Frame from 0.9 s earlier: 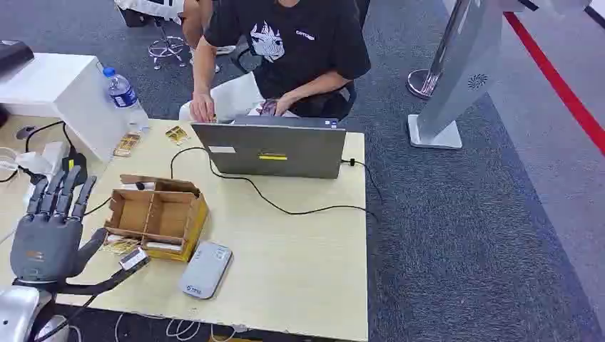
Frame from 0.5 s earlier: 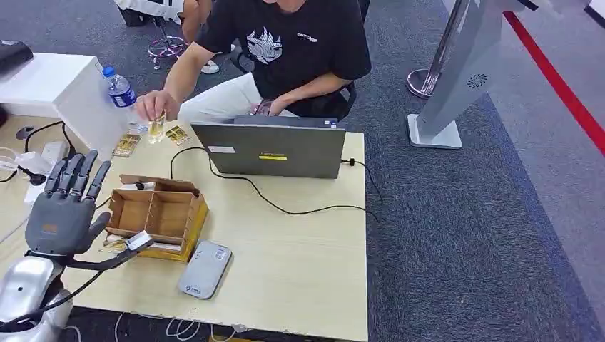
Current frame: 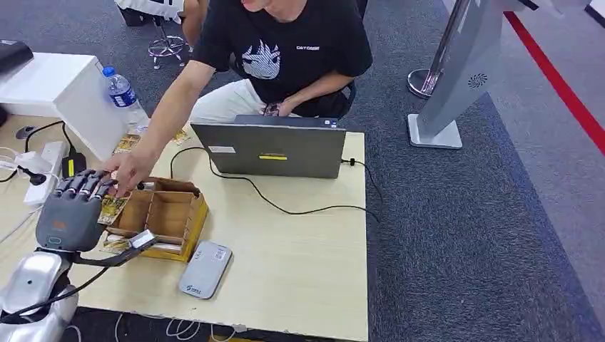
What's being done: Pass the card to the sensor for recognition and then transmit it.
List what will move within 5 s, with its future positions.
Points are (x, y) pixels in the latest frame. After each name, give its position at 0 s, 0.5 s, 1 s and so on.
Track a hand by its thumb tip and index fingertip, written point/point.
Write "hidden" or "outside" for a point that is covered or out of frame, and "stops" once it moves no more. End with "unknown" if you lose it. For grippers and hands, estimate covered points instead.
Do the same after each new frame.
gold card in clear sleeve: (112, 208) (116, 199) (205, 250) (226, 279) (230, 259) (191, 215) (148, 193) (141, 187) (151, 170) (188, 138) hidden
gold card in clear sleeve: (178, 135) (178, 135) (177, 145) (151, 230) (157, 243) stops
robot hand: (106, 210)/(113, 181) (115, 205)/(120, 194) (202, 255)/(210, 244) (225, 282)/(234, 273) (227, 264)/(236, 254) (189, 222)/(195, 210) (150, 198)/(152, 185) (145, 193)/(144, 178) (155, 208)/(150, 167) (170, 258)/(180, 209) (159, 275)/(168, 223)
human hand on the left: (130, 187)/(119, 197) (154, 128)/(144, 136) (185, 139)/(181, 146) (143, 217)/(142, 231) (132, 203)/(118, 222) (143, 147)/(126, 165) (143, 169)/(129, 172) (141, 174)/(131, 176) (149, 162)/(140, 167) (187, 128)/(180, 136) (209, 116)/(196, 121)
human hand on the right: (280, 115)/(268, 112) (282, 114)/(269, 113) (281, 114)/(268, 113) (281, 114)/(269, 113) (283, 114)/(270, 113) (280, 114)/(267, 112) (276, 114)/(263, 112) (275, 114)/(263, 112) (273, 114)/(261, 112) (265, 114)/(252, 108) (261, 113)/(250, 107)

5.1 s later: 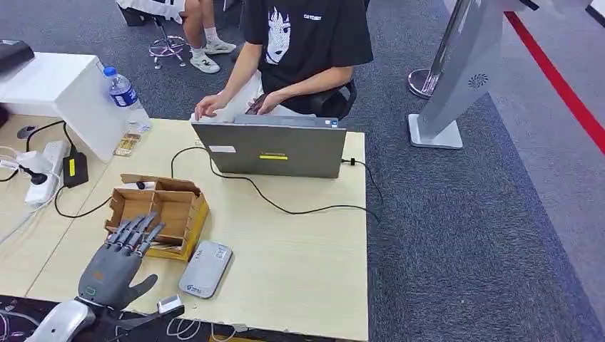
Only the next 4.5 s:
gold card in clear sleeve: (159, 246) (159, 246) (160, 246) (158, 232) (152, 209) (134, 186) (113, 162) (178, 134) (181, 135) hidden
robot hand: (155, 277)/(164, 225) (154, 274)/(157, 220) (159, 263)/(158, 233) (157, 242)/(154, 226) (151, 214)/(148, 205) (139, 193)/(133, 179) (126, 175)/(115, 150) (124, 192)/(53, 146) outside outside
human hand on the left: (213, 114)/(199, 119) (230, 119)/(223, 125) (226, 120)/(219, 125) (212, 111)/(205, 116) (191, 95)/(185, 100) (174, 121)/(156, 125) (157, 159)/(124, 159) (186, 146)/(166, 155) (180, 172)/(153, 184) (183, 162)/(156, 165)

